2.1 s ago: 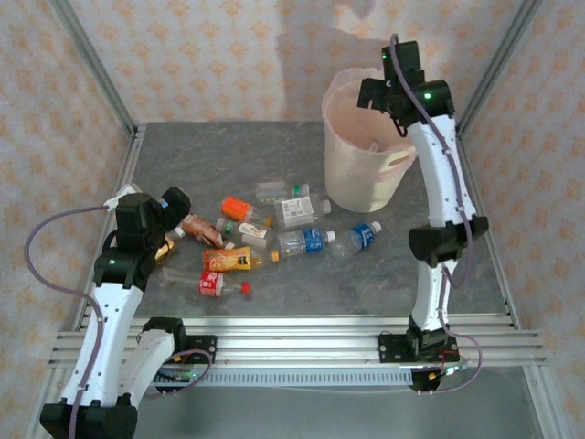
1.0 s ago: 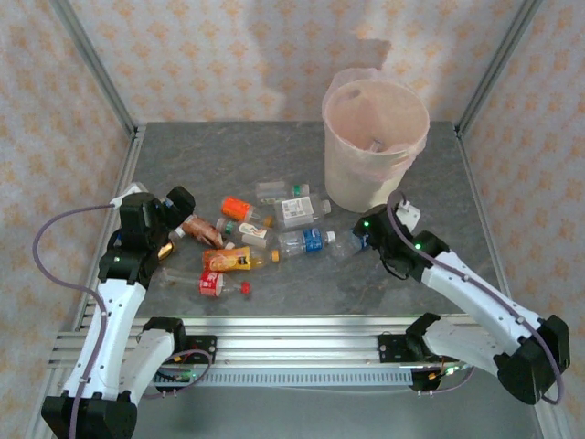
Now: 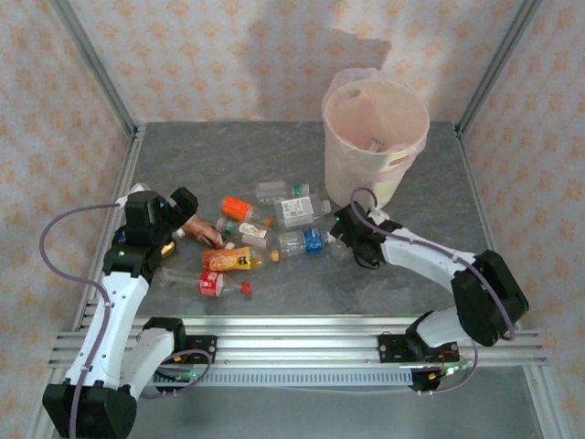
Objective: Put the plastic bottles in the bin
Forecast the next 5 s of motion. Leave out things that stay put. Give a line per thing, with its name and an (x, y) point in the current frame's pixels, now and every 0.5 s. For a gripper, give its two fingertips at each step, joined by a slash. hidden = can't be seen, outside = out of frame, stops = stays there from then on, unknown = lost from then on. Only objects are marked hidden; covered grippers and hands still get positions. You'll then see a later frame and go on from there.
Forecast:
clear water bottle with blue label and white cap: (355, 240) (359, 241) (363, 239) (371, 234) (397, 213) (423, 192) (407, 131) (395, 94) hidden hidden hidden
robot's right gripper: (342, 230)/(369, 248) (351, 237)/(374, 252) (354, 243)/(377, 257) (361, 246)/(376, 254) (380, 239)/(397, 248) (411, 193)/(431, 204) (391, 126)/(414, 133) (379, 99)/(400, 104) (376, 114)/(395, 118) (377, 131)/(395, 134) (371, 134)/(398, 138)

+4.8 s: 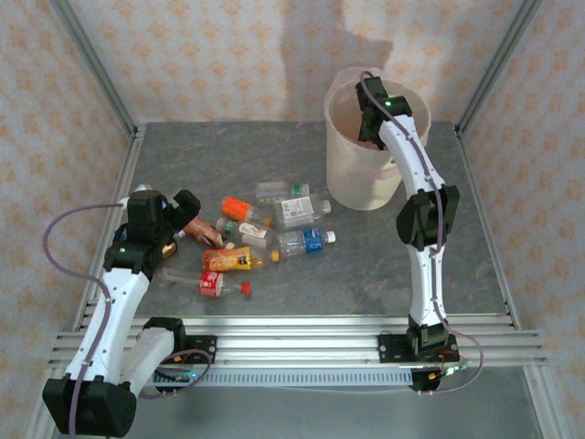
cola bottle with red label and red cap: (203, 283) (203, 283) (203, 283) (203, 283) (203, 283) (203, 283) (203, 283) (203, 283) (201, 288) (194, 272) (211, 242)
robot's left gripper: (165, 223)/(189, 199) (163, 233)/(188, 209) (160, 258)/(185, 231) (157, 281)/(181, 252) (158, 292)/(180, 261) (161, 299)/(182, 267) (176, 295)/(193, 268) (180, 289)/(195, 264) (181, 296)/(191, 277) (176, 278)/(183, 262) (173, 221)/(181, 206)
robot's right gripper: (373, 135)/(395, 139) (370, 129)/(400, 134) (370, 103)/(407, 109) (357, 134)/(397, 136) (357, 161)/(395, 165) (354, 174)/(390, 179) (351, 179)/(386, 185) (351, 181)/(386, 187) (351, 181)/(386, 187) (349, 188)/(383, 193) (331, 187)/(361, 191)

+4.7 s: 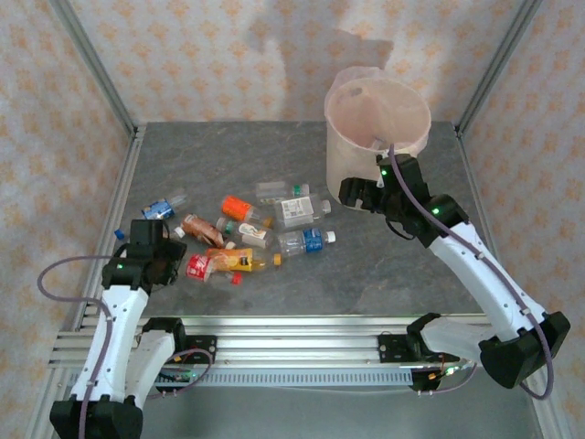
cola bottle with red label and red cap: (191, 265) (221, 230) (251, 195) (274, 169) (286, 164) (340, 119) (381, 81) (382, 85) (379, 108) (377, 125) (377, 135)
robot's left gripper: (173, 267)/(179, 250) (184, 203)/(194, 191) (252, 156)/(263, 150) (270, 152)/(281, 147) (273, 150)/(291, 142) (232, 132)/(263, 121) (207, 152)/(242, 141) (207, 163)/(242, 154) (202, 166)/(238, 157) (200, 168)/(236, 159) (199, 169)/(235, 160)
robot's right gripper: (347, 188)/(381, 193) (324, 188)/(352, 191) (275, 205)/(297, 198) (257, 191)/(279, 185) (263, 181)/(277, 178) (310, 151)/(328, 153) (360, 83)/(382, 90) (363, 92)/(383, 97) (361, 114)/(381, 118) (353, 128)/(385, 136) (361, 111)/(395, 120)

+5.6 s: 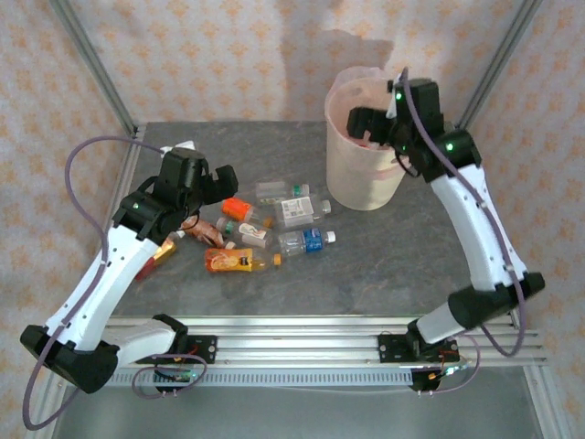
juice bottle with orange-yellow label and yellow cap: (240, 260) (240, 260) (240, 260) (240, 262) (240, 262) (241, 267) (242, 270) (247, 249) (289, 165) (345, 94) (373, 78)
robot's left gripper: (190, 186)/(227, 175) (165, 213)/(195, 192) (146, 222)/(170, 194) (142, 227)/(164, 198) (140, 227)/(162, 197) (139, 228)/(161, 197) (139, 228)/(161, 197) (140, 227)/(162, 197) (146, 224)/(167, 195) (157, 218)/(177, 190) (168, 210)/(189, 185)
robot's right gripper: (357, 119)/(395, 123) (290, 207)/(324, 191) (242, 262)/(265, 236) (226, 268)/(242, 241) (226, 272)/(240, 245) (234, 279)/(246, 257) (237, 279)/(245, 266) (236, 263)/(245, 250) (279, 165)/(295, 159) (339, 78)/(356, 81) (367, 71)/(381, 78)

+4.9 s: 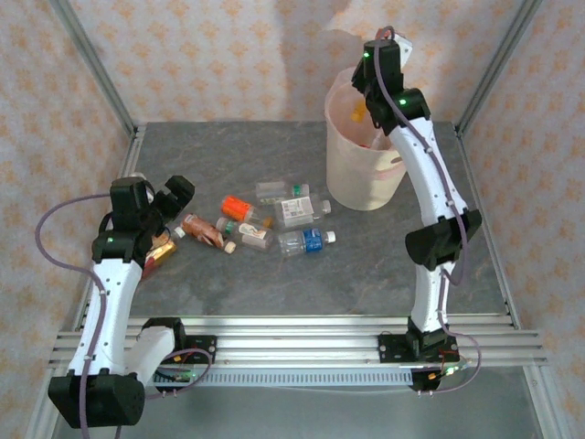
juice bottle with orange-yellow label and yellow cap: (373, 73) (371, 98) (365, 112) (358, 127) stops
second clear water bottle with blue label and white cap: (304, 241) (304, 241) (304, 241) (304, 241) (304, 241) (304, 241) (304, 241) (304, 242) (302, 244) (300, 250) (300, 255)
robot's left gripper: (166, 211)/(187, 186) (171, 209)/(193, 185) (173, 210)/(196, 187) (176, 208)/(198, 185) (187, 207)/(210, 186) (198, 204)/(222, 184) (195, 202)/(220, 183) (194, 202)/(218, 182) stops
robot's right gripper: (366, 67)/(380, 75) (366, 85)/(378, 94) (362, 98)/(385, 113) (380, 87)/(413, 107) (364, 118)/(402, 129) (308, 200)/(342, 186) (300, 244)/(326, 222) (300, 249)/(321, 225) (296, 252)/(315, 228) (295, 262)/(313, 241) (293, 270)/(311, 251)

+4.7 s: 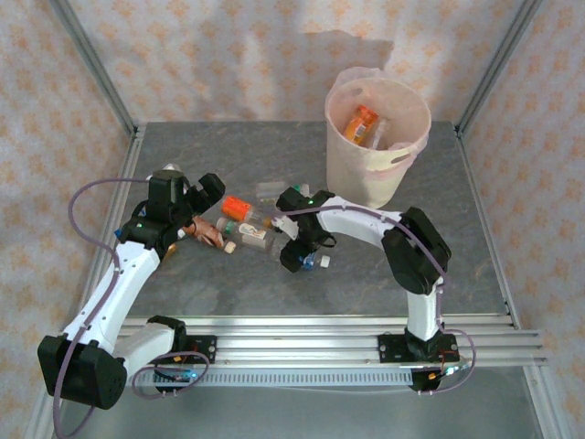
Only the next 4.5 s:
second clear water bottle with blue label and white cap: (299, 253) (301, 256) (300, 241) (328, 180) (356, 119) (366, 96) (362, 104) (358, 113) hidden hidden
robot's left gripper: (192, 203)/(217, 183) (190, 205)/(215, 185) (189, 206)/(214, 185) (185, 204)/(210, 183) (184, 204)/(210, 183) (184, 204)/(210, 183) (184, 204)/(210, 183) (184, 204)/(210, 183) (179, 203)/(205, 182) (172, 216)/(199, 193)
robot's right gripper: (293, 265)/(311, 245) (294, 268)/(310, 252) (294, 250)/(305, 241) (314, 169)/(330, 167) (354, 99)/(371, 104) (363, 88)/(378, 94) (352, 96)/(367, 102) (342, 105)/(370, 117) (353, 98)/(387, 111) (371, 119)/(407, 132)

